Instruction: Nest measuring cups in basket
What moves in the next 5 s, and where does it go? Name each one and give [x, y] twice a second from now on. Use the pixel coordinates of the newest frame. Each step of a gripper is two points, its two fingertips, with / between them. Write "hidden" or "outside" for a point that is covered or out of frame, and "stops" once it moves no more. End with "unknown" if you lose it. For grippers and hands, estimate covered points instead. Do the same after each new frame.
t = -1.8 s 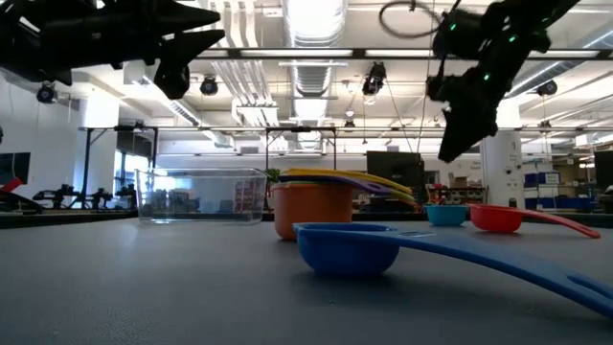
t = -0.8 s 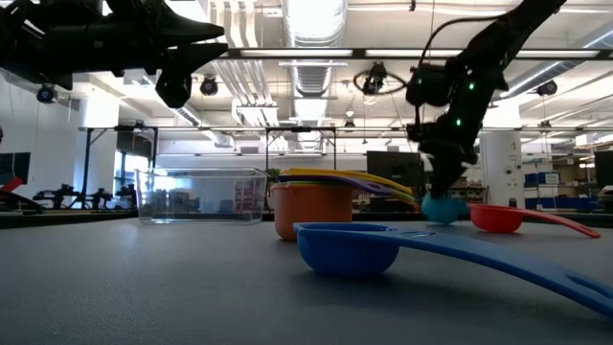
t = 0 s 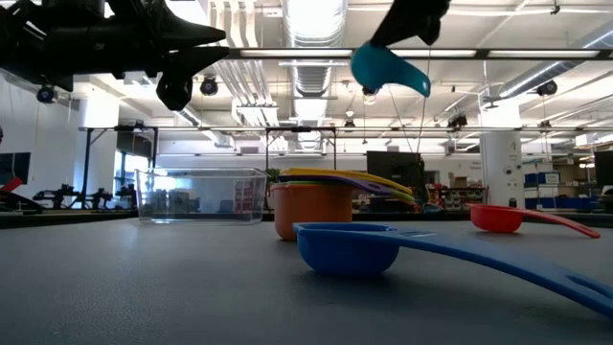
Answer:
teal measuring cup: [385, 69] [355, 112] [348, 135] [346, 132] [345, 134] [339, 162] [335, 179] stops
red measuring cup: [517, 218] [517, 218] [517, 218] [517, 218] [517, 218] [517, 218] [517, 218] [517, 218] [517, 218] [508, 211] [462, 171]
robot's right gripper: [373, 43]/[373, 43] [337, 86]/[337, 86] [327, 109]/[327, 109] [324, 105]/[324, 105] [326, 103]/[326, 103] [325, 109]/[325, 114] [351, 48]/[347, 60] [450, 102]/[447, 107] [503, 169]/[505, 168] [492, 199]/[495, 200] [484, 199]/[484, 199]

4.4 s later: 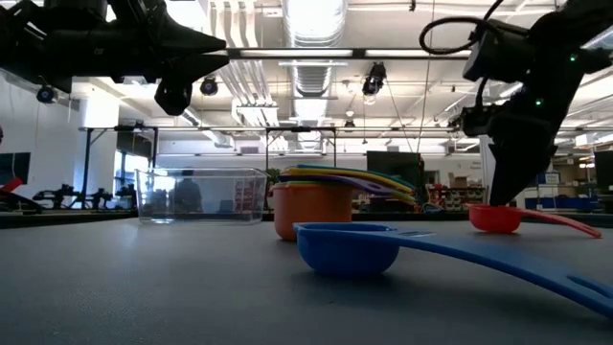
teal measuring cup: [335, 179] [335, 179] [335, 179] [335, 179] [335, 179] [335, 177] [335, 179] [331, 179] [321, 180] [311, 180] [311, 180]
red measuring cup: [517, 218] [471, 179] [425, 140] [385, 142] [338, 162] [335, 170] [335, 174] [331, 175] [322, 175] [312, 175] [312, 175]
blue measuring cup: [414, 255] [414, 255] [414, 255] [414, 255] [414, 255] [414, 255] [414, 255] [414, 231] [414, 172] [414, 113] [376, 136]
orange measuring cup: [314, 211] [314, 211] [314, 211] [314, 211] [314, 211] [314, 211] [314, 211] [311, 211] [302, 211] [293, 211] [293, 211]
green measuring cup: [328, 197] [328, 197] [328, 197] [328, 197] [328, 197] [328, 197] [328, 197] [324, 197] [316, 197] [307, 196] [307, 196]
purple measuring cup: [330, 190] [330, 190] [330, 190] [330, 190] [330, 190] [330, 189] [330, 190] [325, 190] [313, 190] [300, 191] [300, 191]
yellow measuring cup: [334, 183] [334, 183] [334, 183] [334, 183] [334, 183] [334, 182] [334, 183] [330, 183] [321, 184] [311, 185] [311, 185]
robot's left gripper: [228, 59]/[225, 48] [228, 60]/[225, 48] [228, 62]/[226, 51] [228, 65]/[226, 54] [228, 68]/[226, 57] [228, 69]/[226, 59] [228, 70]/[226, 59] [228, 71]/[226, 60] [232, 85]/[230, 74] stops
robot's right gripper: [490, 195]/[493, 196] [492, 206]/[493, 206] [411, 136]/[411, 136] [371, 139]/[371, 139] [324, 161]/[324, 161] [323, 139]/[326, 146] [371, 79]/[365, 97] [379, 161]/[376, 178] [362, 237]/[361, 245] [341, 127]/[341, 127] [314, 71]/[314, 71]

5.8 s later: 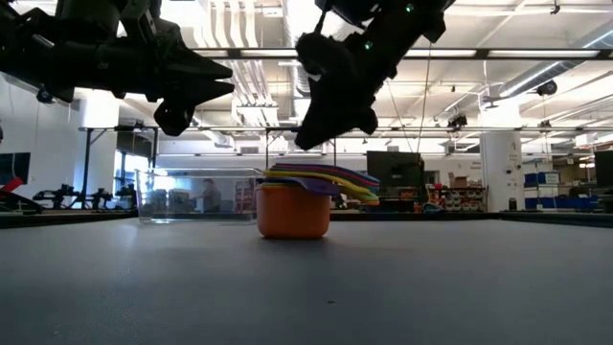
purple measuring cup: [300, 191] [300, 191] [300, 191] [300, 191] [300, 191] [302, 191] [306, 192] [306, 192] [306, 191] [307, 191] [312, 191]
robot's left gripper: [232, 88]/[231, 77] [232, 89]/[231, 77] [233, 112]/[230, 104] [264, 171]/[259, 170] [272, 181]/[272, 181] [304, 182]/[304, 182] [315, 174]/[315, 174] [320, 179]/[320, 179] [299, 177]/[299, 177] [338, 189]/[338, 189] [337, 202]/[337, 202]
robot's right gripper: [302, 141]/[306, 144] [330, 135]/[335, 140] [362, 155]/[364, 155] [372, 184]/[372, 184] [365, 193]/[365, 193] [358, 193]/[358, 193] [351, 186]/[351, 186] [349, 185]/[349, 185] [353, 188]/[353, 188] [351, 186]/[351, 186] [355, 190]/[355, 190]

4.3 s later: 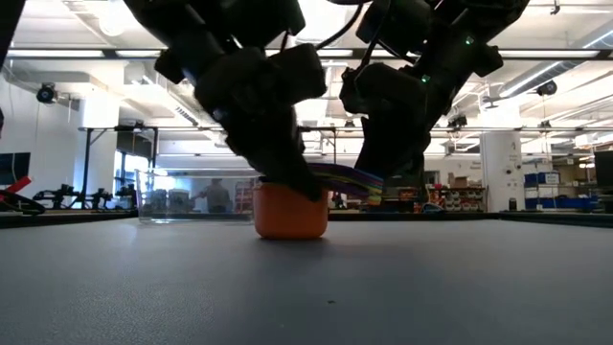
orange measuring cup: [291, 211] [297, 211] [303, 212] [306, 212] [306, 212] [306, 212] [306, 212] [306, 212] [305, 212] [303, 212] [299, 212]
robot's left gripper: [314, 192]/[314, 192] [338, 209]/[338, 209] [291, 183]/[291, 183] [241, 81]/[241, 81] [217, 55]/[217, 55] [222, 60]/[222, 60] [224, 62]/[224, 62] [223, 64]/[223, 64] [223, 67]/[223, 67] stops
robot's right gripper: [352, 187]/[352, 187] [357, 191]/[357, 191] [361, 174]/[361, 174] [340, 103]/[340, 103] [354, 95]/[355, 102] [372, 109]/[379, 130] [361, 123]/[372, 147] [341, 157]/[353, 172] [365, 229]/[377, 228] [363, 227]/[371, 226] [366, 225]/[368, 224]

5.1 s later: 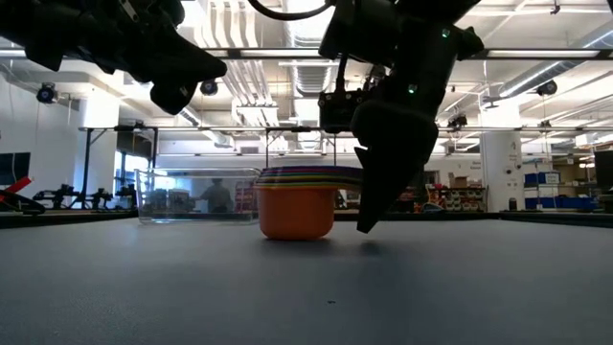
teal measuring cup: [313, 180] [300, 143] [283, 124] [264, 107] [219, 121] [224, 163] [224, 179] [229, 191] [232, 196] stops
red measuring cup: [315, 177] [302, 139] [284, 120] [265, 104] [220, 118] [225, 160] [225, 177] [230, 188] [233, 193] stops
blue measuring cup: [318, 173] [304, 135] [286, 117] [267, 102] [222, 115] [227, 157] [227, 174] [231, 185] [235, 190] stops
orange measuring cup: [298, 212] [285, 171] [268, 144] [251, 119] [208, 129] [214, 172] [215, 189] [220, 202] [223, 208] stops
green measuring cup: [308, 196] [295, 157] [277, 134] [258, 114] [214, 126] [218, 169] [220, 185] [225, 198] [228, 203] stops
purple measuring cup: [309, 191] [297, 151] [279, 130] [261, 112] [216, 124] [220, 167] [221, 183] [226, 196] [229, 200] stops
yellow measuring cup: [311, 185] [299, 147] [281, 127] [262, 109] [217, 122] [222, 165] [223, 181] [228, 193] [231, 197] stops
clear plastic bin: [201, 196] [201, 196] [201, 196] [201, 196] [201, 196] [211, 188] [212, 186] [215, 192] [217, 196] stops
robot's left gripper: [224, 71]/[224, 71] [220, 47]/[220, 47] [214, 44]/[214, 44] [218, 34]/[218, 34] [214, 23]/[214, 23] [203, 9]/[203, 9] [208, 19]/[208, 19] [207, 28]/[207, 28] [201, 26]/[201, 26] [180, 27]/[180, 27] [164, 5]/[164, 5]
robot's right gripper: [366, 225]/[368, 224] [340, 182]/[343, 183] [309, 154]/[313, 158] [278, 133]/[283, 136] [236, 140]/[240, 143] [240, 178]/[245, 180] [244, 183]/[248, 184] [241, 168]/[251, 173] [264, 85]/[269, 94] outside/[349, 12] outside/[427, 4]

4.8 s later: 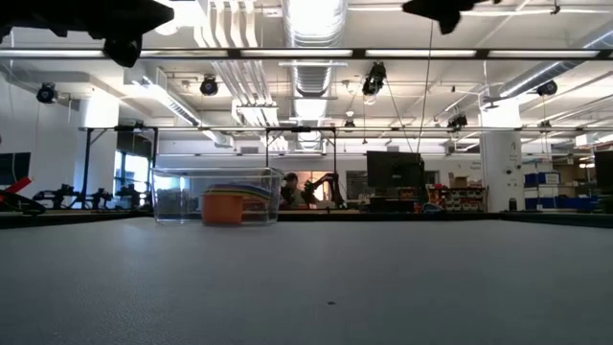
robot's left gripper: [174, 17]/[174, 17] outside [137, 34]/[137, 34] [146, 66]/[146, 66] [149, 74]/[149, 74] stops
robot's right gripper: outside outside outside/[501, 3] [492, 5]/[480, 23] [476, 68]/[469, 79] [467, 92]/[468, 98] [467, 107]/[468, 112] [467, 109]/[469, 117] stops

